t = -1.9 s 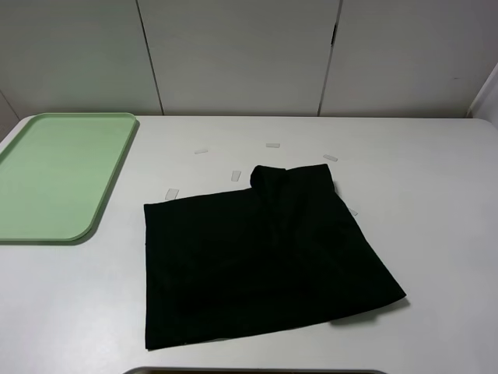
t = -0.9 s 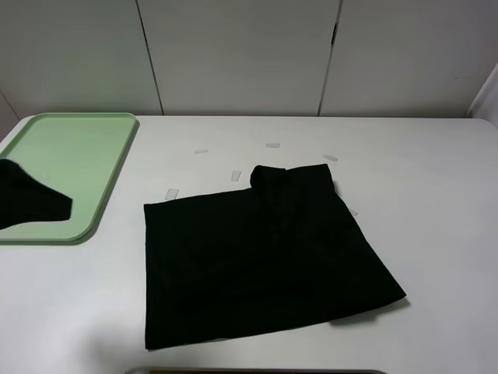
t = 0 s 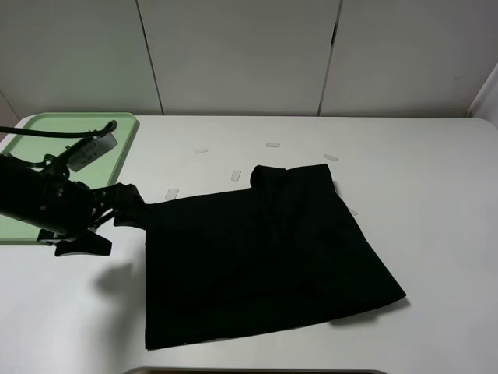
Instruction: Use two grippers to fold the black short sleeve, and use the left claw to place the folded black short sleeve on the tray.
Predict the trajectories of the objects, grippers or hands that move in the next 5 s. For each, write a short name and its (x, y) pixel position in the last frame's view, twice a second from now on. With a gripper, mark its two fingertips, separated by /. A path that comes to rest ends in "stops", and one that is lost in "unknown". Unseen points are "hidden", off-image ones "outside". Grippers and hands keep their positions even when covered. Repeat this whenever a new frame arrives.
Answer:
black short-sleeve shirt: (265, 259) (265, 259) (263, 259) (229, 259) (195, 259) (162, 259) (178, 257) (194, 256) stops
left gripper: (156, 221)/(111, 249) (179, 237)/(147, 270) (178, 249)/(164, 271) (160, 231)/(149, 247) (142, 212)/(135, 223) (127, 194)/(123, 200) (169, 205)/(165, 210) (211, 216)/(207, 221) (248, 253)/(243, 256) (279, 226)/(253, 248) (245, 164)/(214, 183)

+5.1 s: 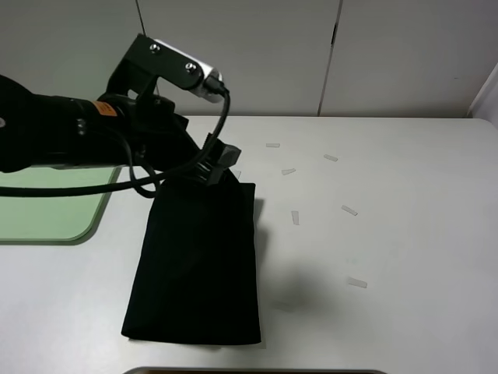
left gripper: (238, 153)/(207, 171) (213, 201)/(191, 220) (235, 193)/(213, 213) (244, 180)/(219, 202) (238, 188)/(213, 207) (242, 228)/(224, 240) (247, 222)/(230, 238) (252, 199)/(234, 222) (251, 199)/(234, 222) (257, 201)/(239, 220) (267, 197)/(242, 215)

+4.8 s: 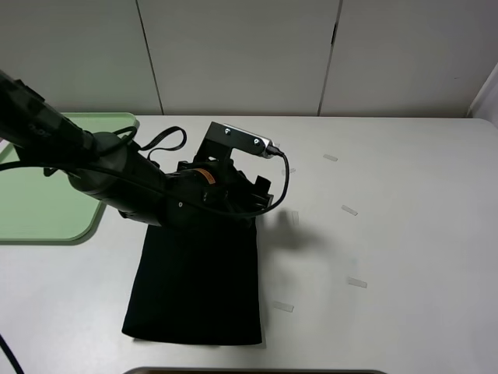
black short-sleeve shirt: (198, 260) (198, 260) (198, 260) (199, 260) (215, 259) (223, 259) (223, 259) (223, 259) (223, 259) (224, 256) (196, 238)
left gripper: (271, 197)/(247, 214) (259, 197)/(230, 217) (235, 235)/(206, 252) (221, 277)/(199, 289) (236, 285)/(218, 297) (231, 252)/(208, 264) (212, 219)/(183, 232) (193, 237)/(168, 252) (191, 245)/(168, 268) (206, 235)/(185, 256) (191, 218)/(178, 231)

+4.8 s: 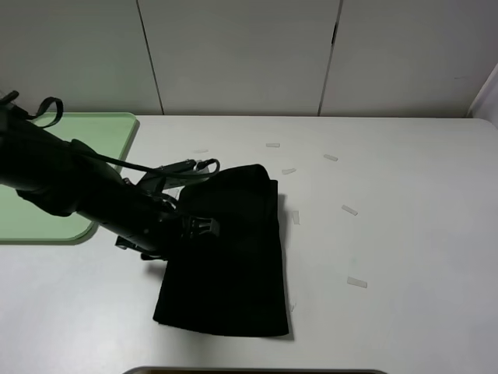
black short-sleeve shirt: (226, 253) (165, 222) (103, 191) (57, 167) (44, 168) (42, 176) stops
left gripper: (219, 229)/(204, 245) (161, 205)/(150, 216) (104, 181)/(97, 187) (46, 174)/(40, 179) (31, 168)/(18, 178) (31, 151)/(10, 167) (19, 81)/(0, 97) outside outside outside outside

